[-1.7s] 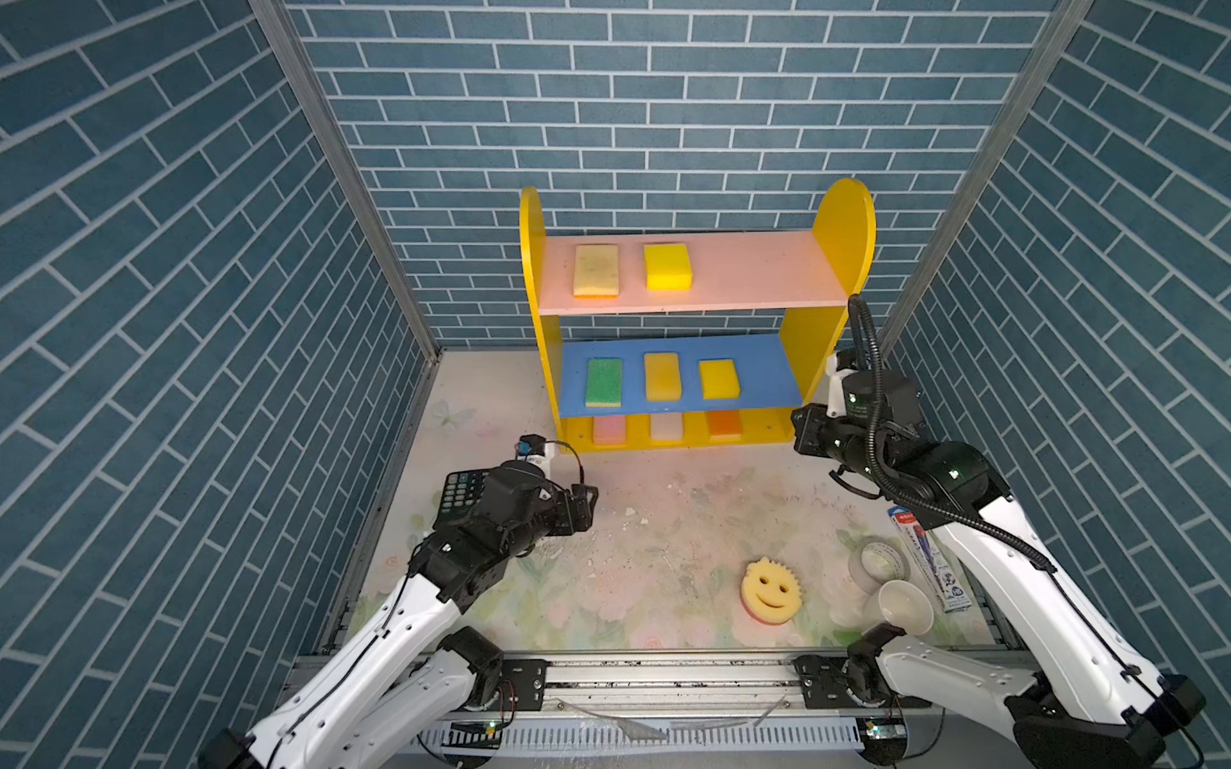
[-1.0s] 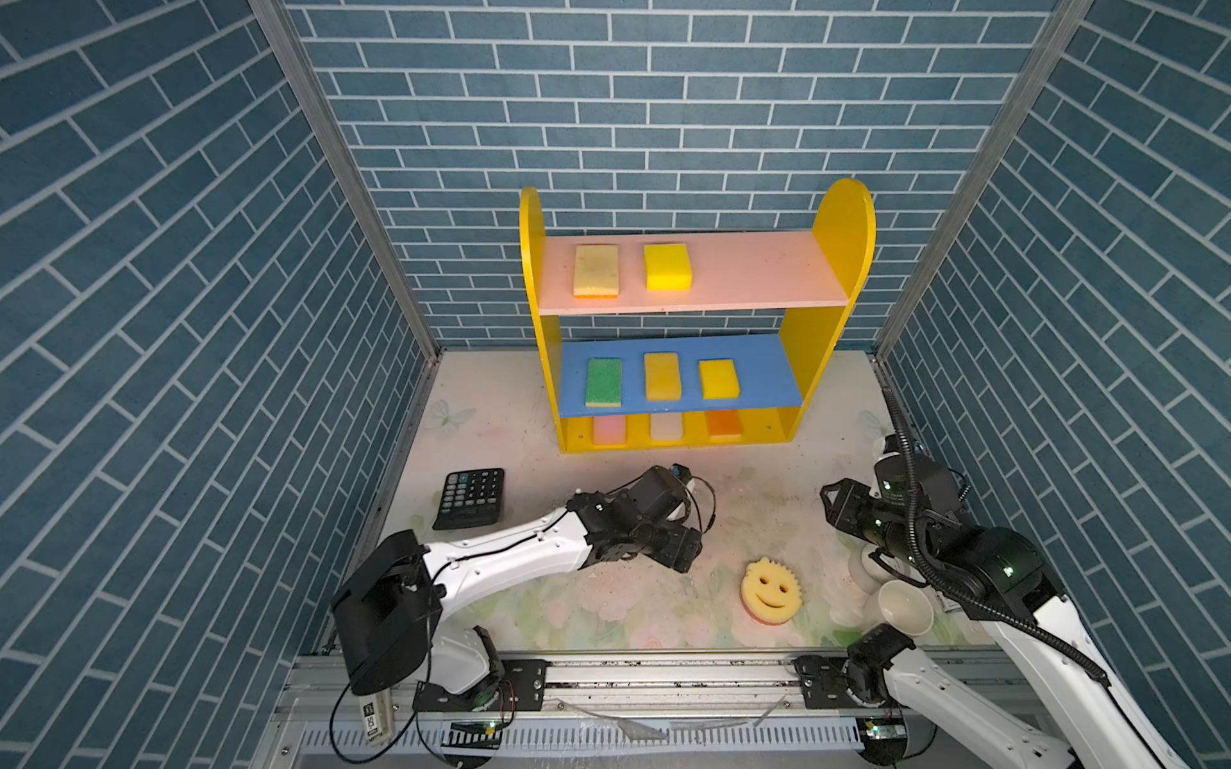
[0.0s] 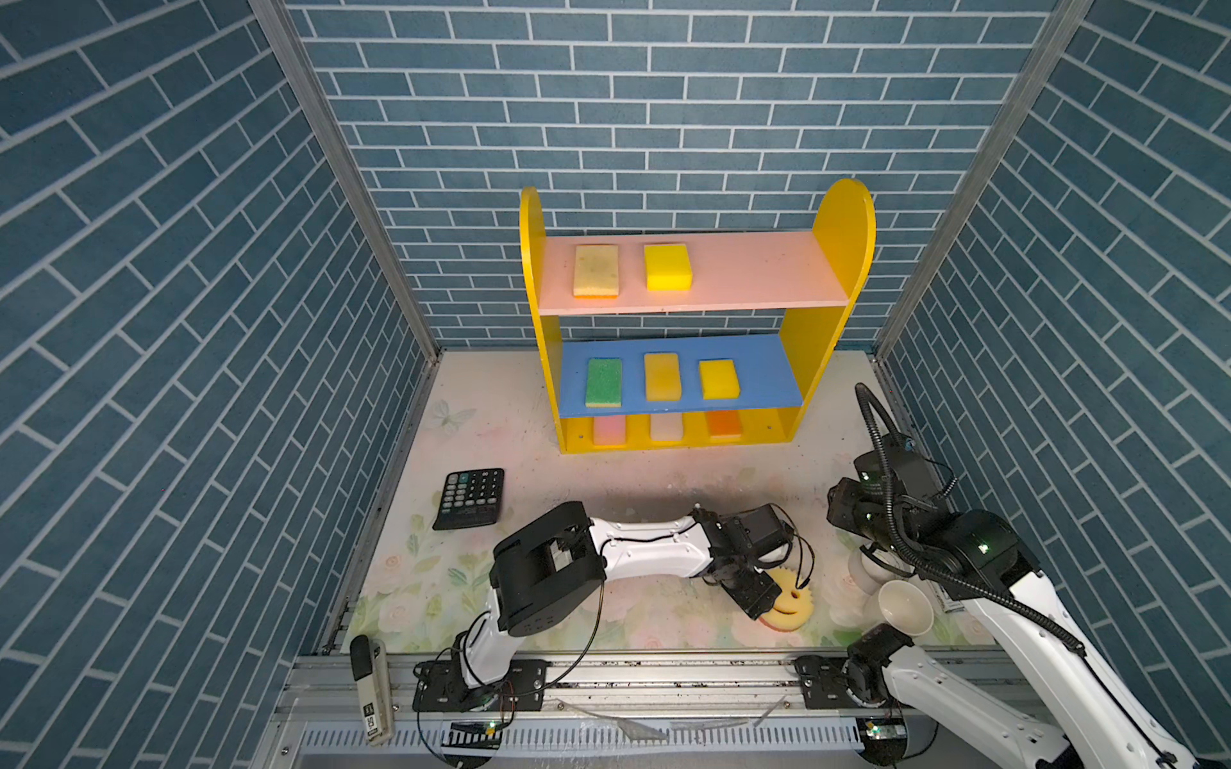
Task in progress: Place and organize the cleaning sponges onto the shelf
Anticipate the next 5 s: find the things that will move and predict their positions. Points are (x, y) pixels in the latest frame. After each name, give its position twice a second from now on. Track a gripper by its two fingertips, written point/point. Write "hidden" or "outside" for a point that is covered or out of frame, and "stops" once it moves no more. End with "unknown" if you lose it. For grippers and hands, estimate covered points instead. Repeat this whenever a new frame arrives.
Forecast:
round smiley face sponge: (783, 600) (748, 571) (702, 545) (658, 534) (640, 538) (621, 542) (637, 523) (671, 479) (656, 481) (640, 465) (628, 450)
robot's left gripper: (742, 578)/(769, 606) (746, 579)/(751, 583) (681, 539)/(683, 540) (629, 550)/(630, 551) (611, 551)/(612, 551) (600, 551)/(602, 551) (570, 513)/(606, 512) (497, 516)/(543, 506) (531, 516)/(581, 511) (580, 493)/(611, 483) (614, 465)/(628, 454)
robot's right gripper: (832, 492)/(855, 502) (831, 493)/(855, 502) (790, 498)/(813, 505) (690, 530)/(714, 528) (646, 523)/(669, 521) (639, 524)/(640, 524) (652, 502)/(652, 502) (683, 460)/(683, 460) (669, 467)/(669, 467) (658, 447)/(658, 447) (645, 431)/(645, 431)

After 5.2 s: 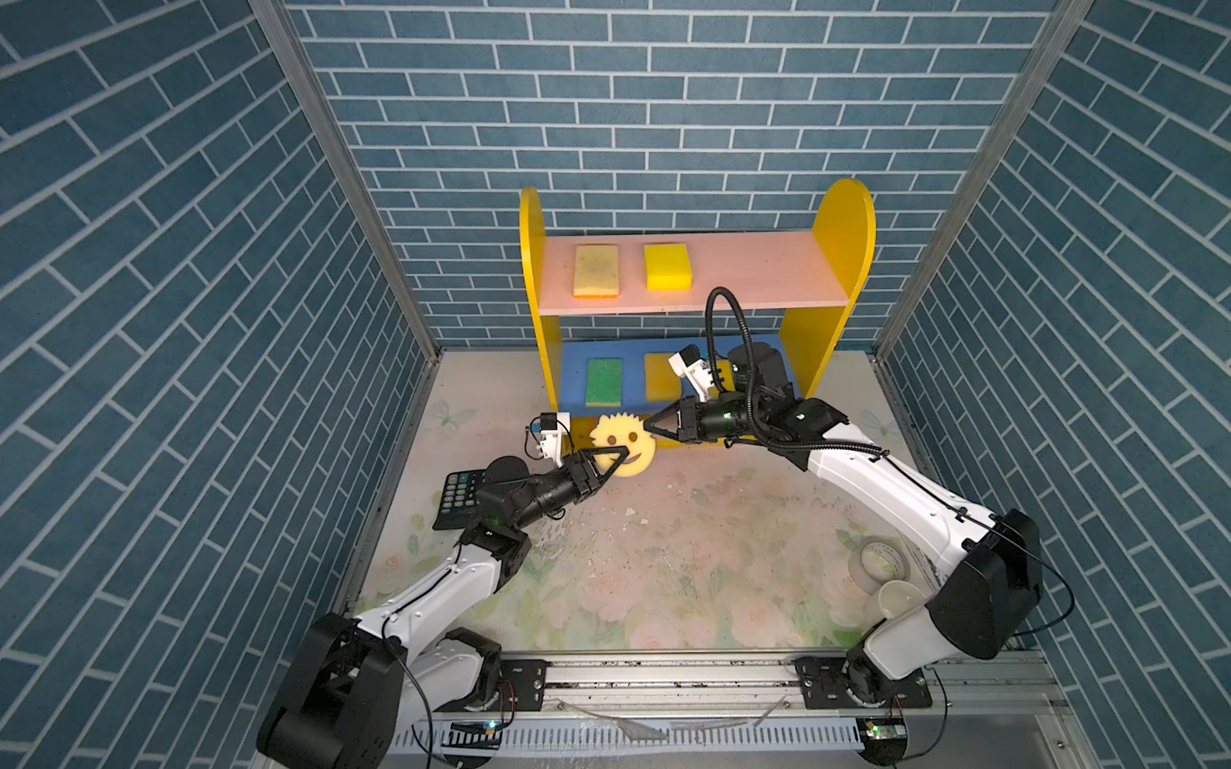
robot's right gripper: (644, 427)/(644, 427) (650, 416)/(666, 417) (640, 420)/(663, 418) (655, 378)/(676, 369) (689, 287)/(708, 283) (691, 290)/(710, 287) (687, 283)/(701, 281) (676, 280)/(694, 277) (683, 272)/(683, 272) (681, 273)/(681, 273) (687, 282)/(687, 282)

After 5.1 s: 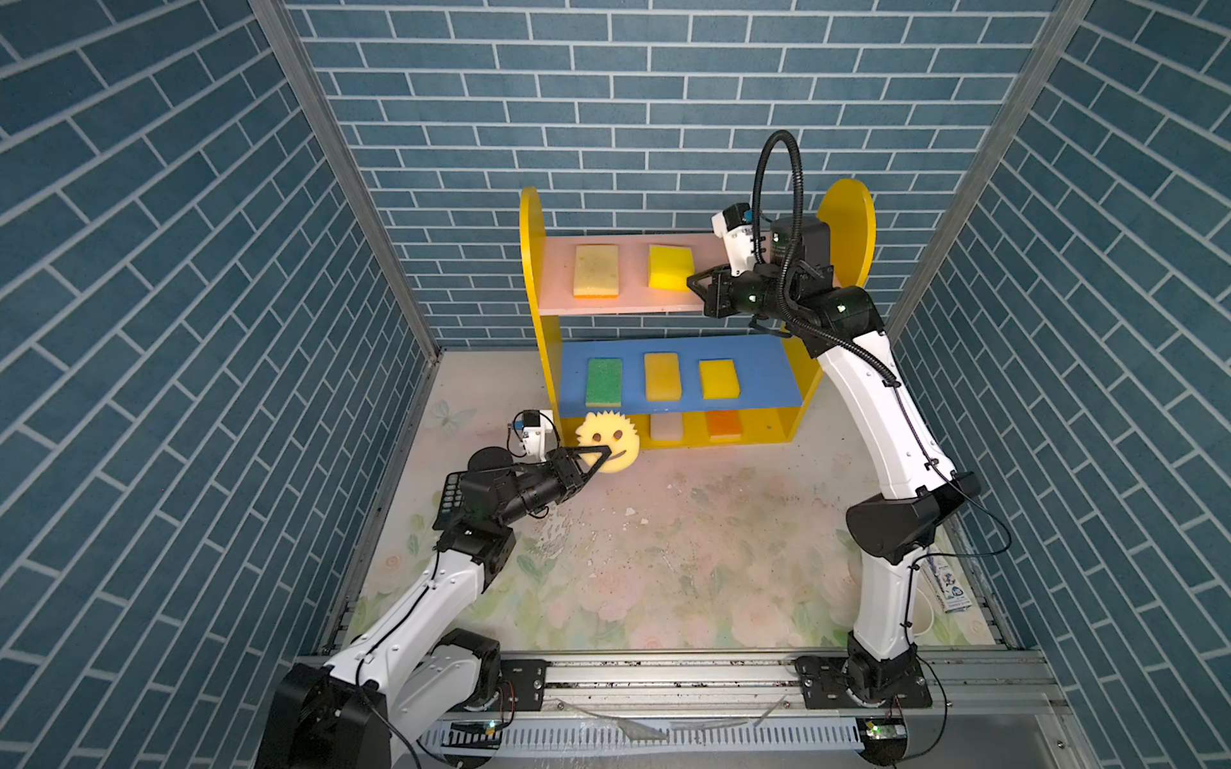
round smiley face sponge: (608, 444) (608, 444) (608, 444) (608, 443) (611, 432) (627, 399) (648, 396) (649, 392) (664, 380) (685, 350) (716, 293)
robot's left gripper: (606, 453)/(608, 450) (606, 453)/(609, 450) (606, 453)/(609, 450) (606, 453)/(609, 450) (607, 444)/(610, 441) (625, 409)/(629, 408) (643, 407)/(647, 406) (643, 403)/(647, 403) (631, 402)/(647, 405) (516, 418)/(561, 425) (494, 432)/(547, 433)
robot's right gripper: (688, 282)/(689, 282) (688, 284)/(688, 284) (687, 288)/(695, 286) (689, 289)/(701, 287) (716, 306)/(739, 301) (664, 396)/(690, 382) (647, 389)/(672, 375) (647, 387)/(658, 380) (652, 383)/(653, 382) (698, 350)/(700, 350) (752, 266)/(754, 266)

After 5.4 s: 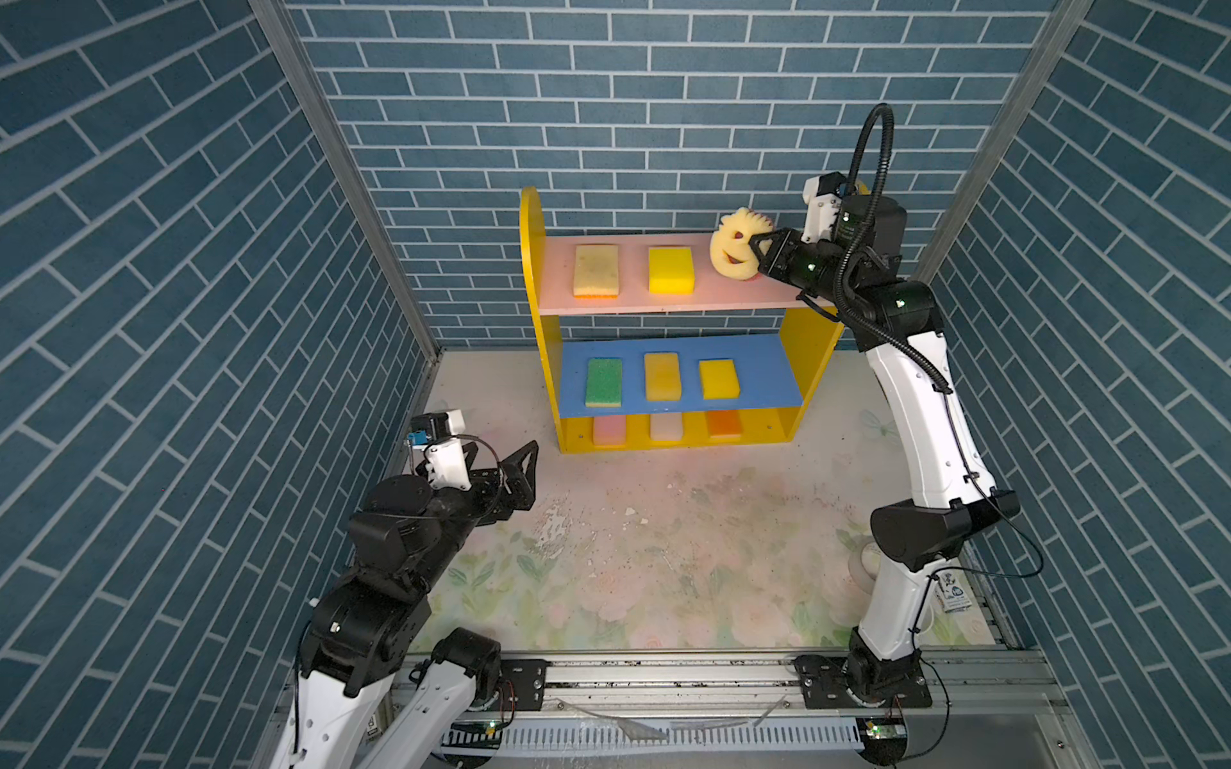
round smiley face sponge: (742, 244) (741, 252) (744, 261) stops
robot's left gripper: (479, 444)/(536, 444) (484, 441)/(541, 441) (484, 441)/(541, 441) (482, 442)/(539, 441) (482, 442)/(539, 441) (483, 442)/(540, 441) (481, 443)/(538, 443) (483, 443)/(539, 442) (483, 443)/(539, 442) (442, 446)/(503, 434) (433, 450)/(495, 432)
robot's right gripper: (752, 240)/(754, 242) (750, 249)/(754, 252) (748, 258)/(763, 268) (749, 259)/(769, 272) (756, 248)/(778, 262) (756, 243)/(759, 245) (719, 296)/(719, 296) (730, 288)/(731, 288) (736, 293)/(736, 294) (829, 345)/(829, 345) (845, 359)/(851, 360)

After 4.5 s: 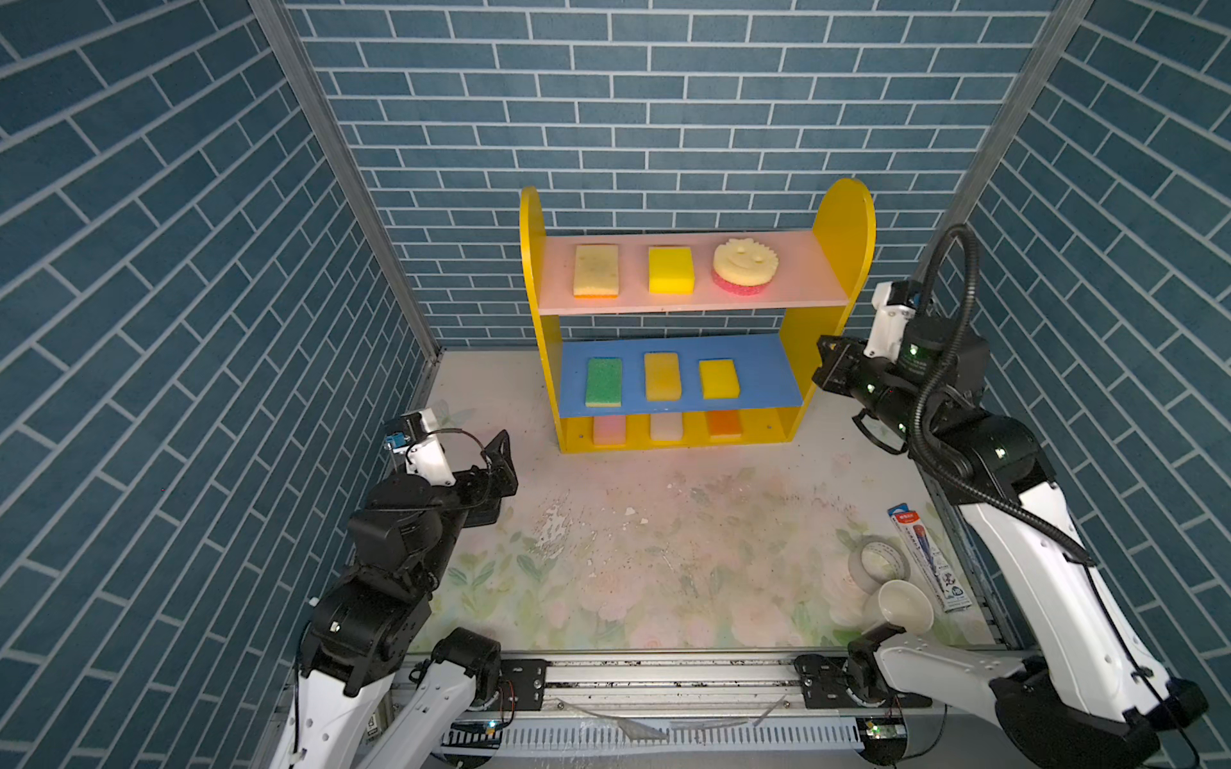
robot's left gripper: (445, 445)/(506, 434) (432, 450)/(493, 433) (473, 437)/(532, 429) stops
robot's right gripper: (822, 339)/(822, 339) (850, 364)/(853, 364) (765, 267)/(794, 270) (761, 269)/(784, 274) (772, 267)/(780, 269) (780, 264)/(781, 264) (789, 260)/(789, 260) (778, 257)/(793, 263) (769, 262)/(773, 264) (775, 263)/(775, 263) (784, 258)/(785, 258)

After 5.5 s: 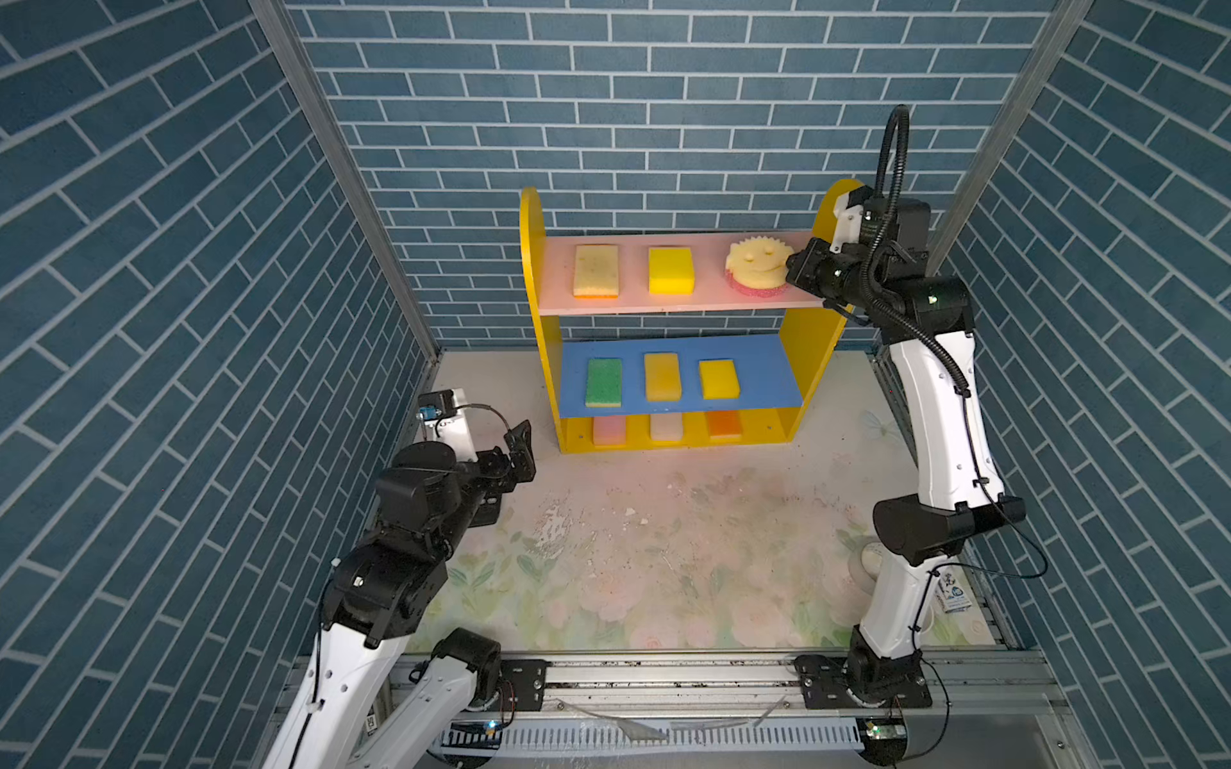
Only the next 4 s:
robot's left gripper: (468, 431)/(528, 424) (468, 431)/(528, 424) (469, 431)/(528, 424) (468, 431)/(528, 424) (468, 431)/(528, 424) (445, 434)/(507, 421) (442, 442)/(503, 429) (465, 439)/(517, 434) (453, 454)/(501, 446)
robot's right gripper: (790, 260)/(790, 260) (787, 267)/(787, 267) (783, 265)/(791, 269) (781, 263)/(796, 270) (787, 256)/(805, 265) (816, 319)/(848, 329) (816, 416)/(868, 427) (831, 448)/(881, 460) (848, 461)/(897, 479)

